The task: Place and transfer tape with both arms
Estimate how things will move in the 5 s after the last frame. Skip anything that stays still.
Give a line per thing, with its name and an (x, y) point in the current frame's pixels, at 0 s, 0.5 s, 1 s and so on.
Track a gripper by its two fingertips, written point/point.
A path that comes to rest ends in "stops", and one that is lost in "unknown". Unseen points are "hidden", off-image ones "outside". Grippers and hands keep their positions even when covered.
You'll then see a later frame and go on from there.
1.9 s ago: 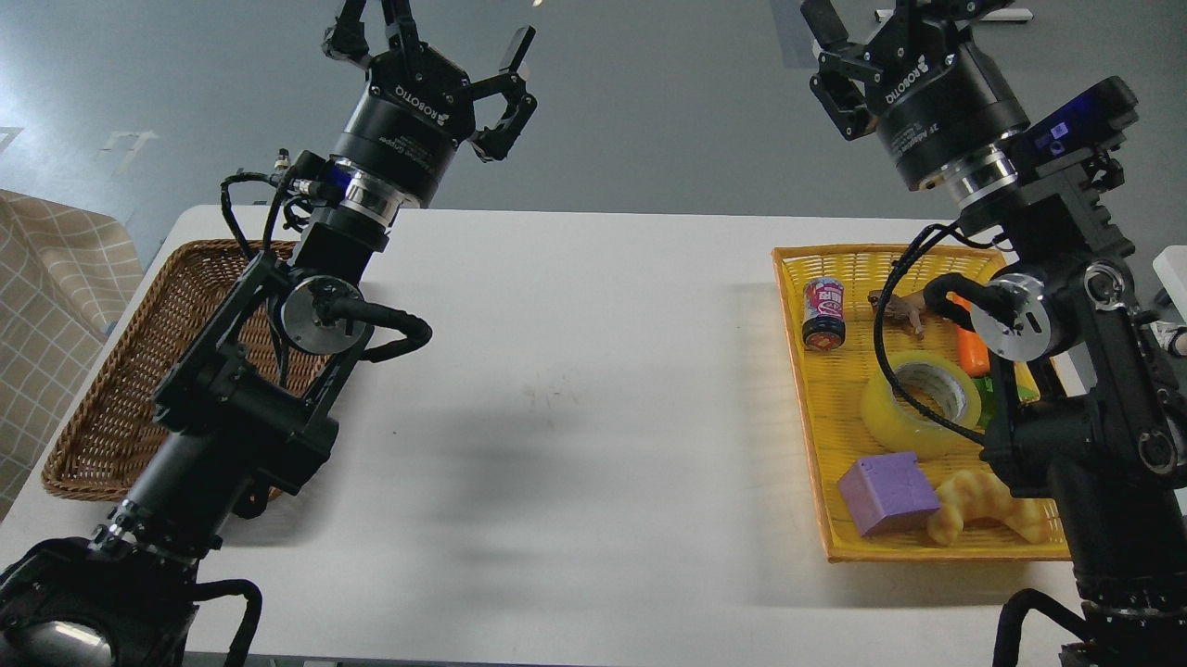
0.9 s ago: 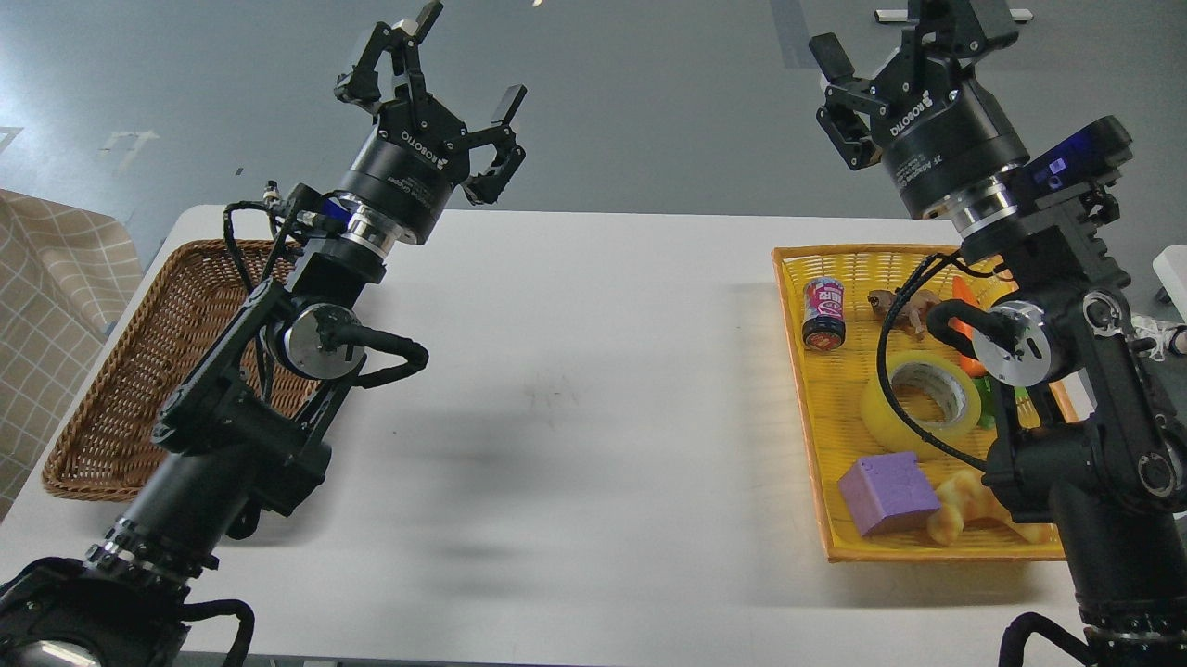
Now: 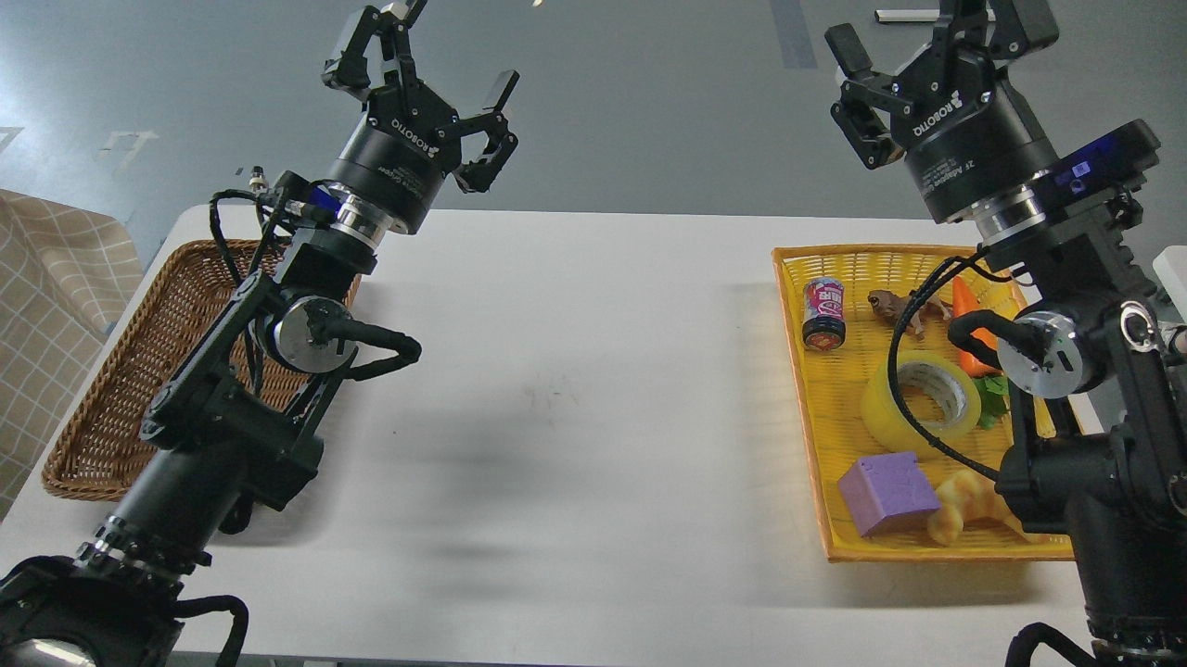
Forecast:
yellow tape roll: (922, 402) (922, 402) (922, 402) (922, 402) (922, 402) (922, 402) (922, 402) (921, 401) (918, 399) (914, 397) (899, 393)
purple cube: (888, 493) (888, 493) (888, 493) (888, 493) (888, 493) (888, 493) (888, 493) (887, 492) (882, 490) (877, 487) (857, 476)
toy croissant: (987, 504) (987, 504) (987, 504) (987, 504) (987, 504) (987, 504) (987, 504) (985, 504) (981, 503) (976, 502) (955, 500)
robot's left gripper: outside/(504, 68) outside/(505, 67) outside/(475, 64) outside/(464, 57) outside/(472, 61) outside/(480, 76) outside/(476, 54) outside/(475, 50) outside/(471, 55) stops
robot's right gripper: outside/(839, 20) outside/(852, 11) outside (989, 201)/(1065, 203) (985, 305)/(1054, 322) (948, 353)/(1011, 364) (940, 372)/(997, 381) (931, 372)/(981, 381) (935, 396)/(960, 399) (937, 390)/(949, 392) (921, 387)/(932, 389)

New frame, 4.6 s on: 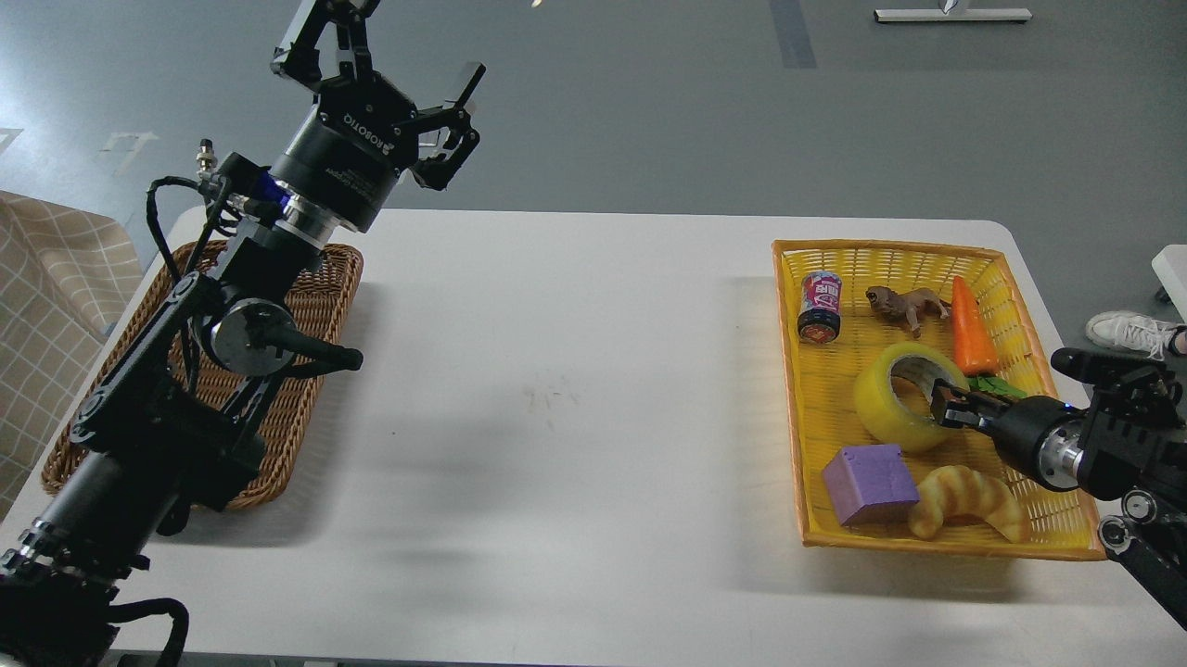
yellow tape roll: (911, 395) (896, 393) (892, 371) (725, 262) (564, 356) (557, 405) (571, 400) (582, 402) stops
robot's left gripper: outside/(470, 60) outside/(470, 61) outside/(471, 63) outside/(484, 64) outside/(464, 53) outside/(451, 47) outside/(442, 48) outside/(440, 47) outside/(390, 57) outside/(409, 43) (436, 67)/(412, 95)
robot's right gripper: (935, 390)/(946, 392) (920, 388)/(932, 389) (917, 357)/(927, 358) (739, 250)/(749, 249) (584, 341)/(594, 338) (576, 388)/(587, 383) (564, 378)/(613, 356) (562, 345)/(621, 324) (642, 47)/(687, 90) outside outside

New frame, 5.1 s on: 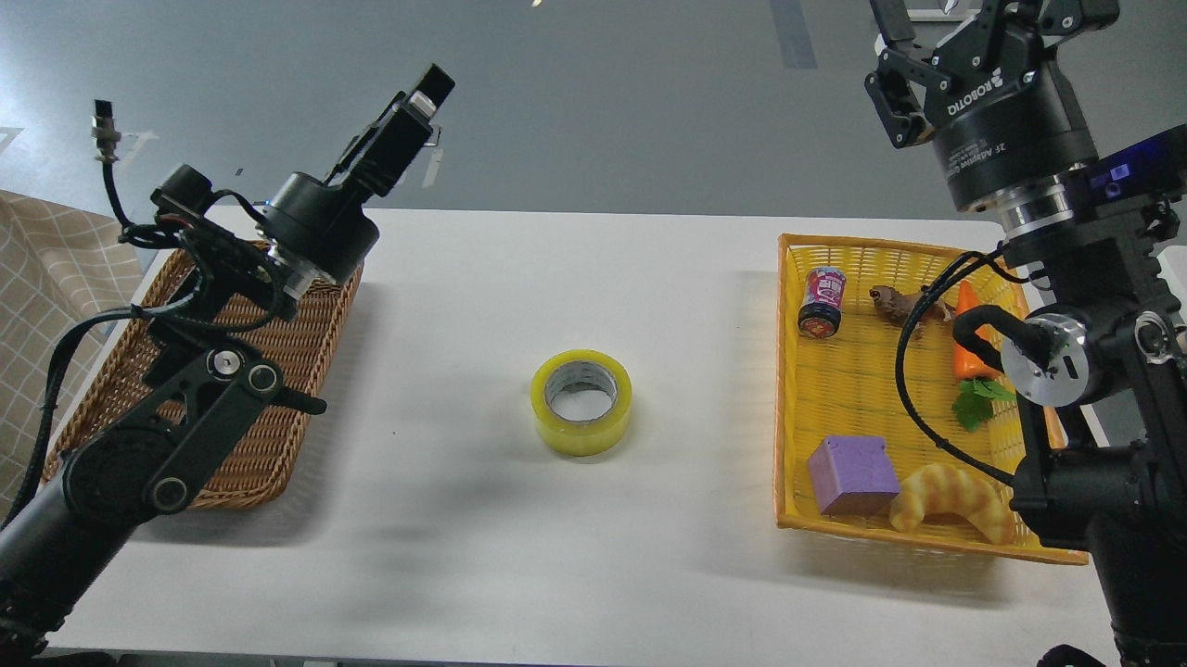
yellow tape roll: (582, 402) (582, 402) (582, 402) (582, 402) (582, 402) (582, 402) (583, 401) (587, 392) (568, 297) (434, 229) (324, 241)
robot's left gripper: (450, 94)/(410, 107) (474, 286)/(407, 271) (560, 314)/(494, 309) (545, 330)/(477, 330) (573, 361)/(505, 355) (589, 375)/(522, 363) (578, 379)/(561, 375) (562, 369)/(557, 368) (551, 273)/(545, 271) (393, 191)/(387, 188) (288, 216)/(281, 213)

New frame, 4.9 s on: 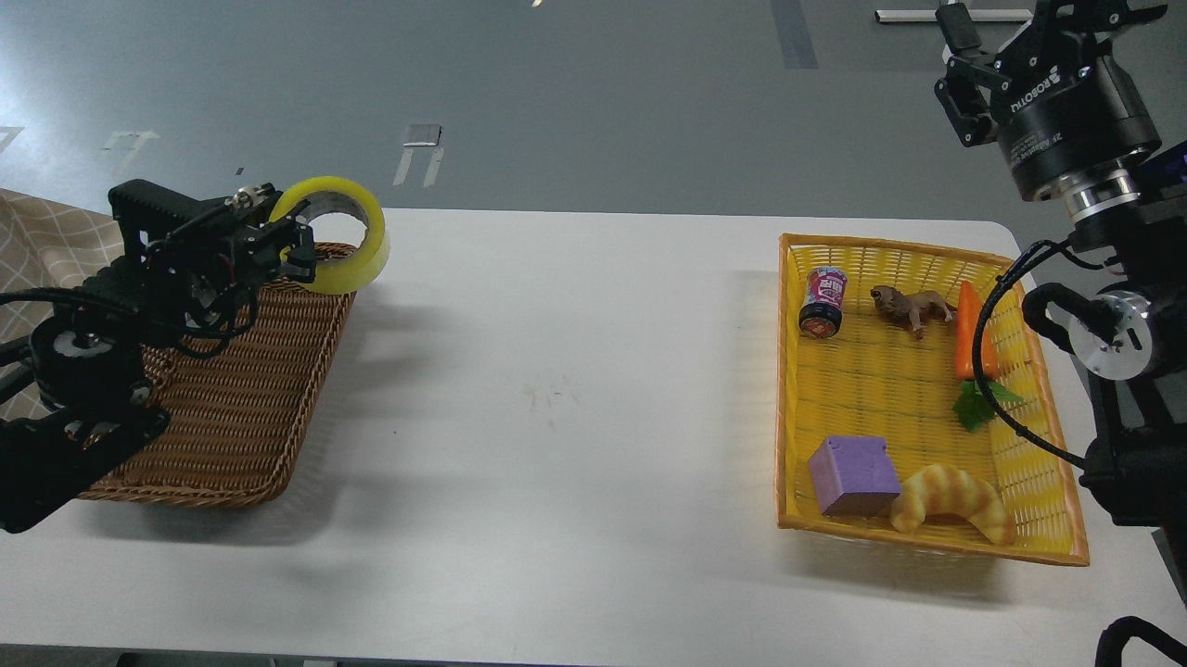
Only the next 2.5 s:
yellow tape roll: (330, 235) (290, 271) (250, 306) (236, 346) (241, 359) (239, 359)
robot's left gripper: (300, 206)/(293, 203) (243, 247)/(235, 244) (219, 284)/(207, 279) (225, 332)/(168, 312) (194, 328)/(114, 306) (167, 61)/(161, 123)
robot's right gripper: outside outside/(947, 12) outside/(943, 17) outside/(943, 40) stops

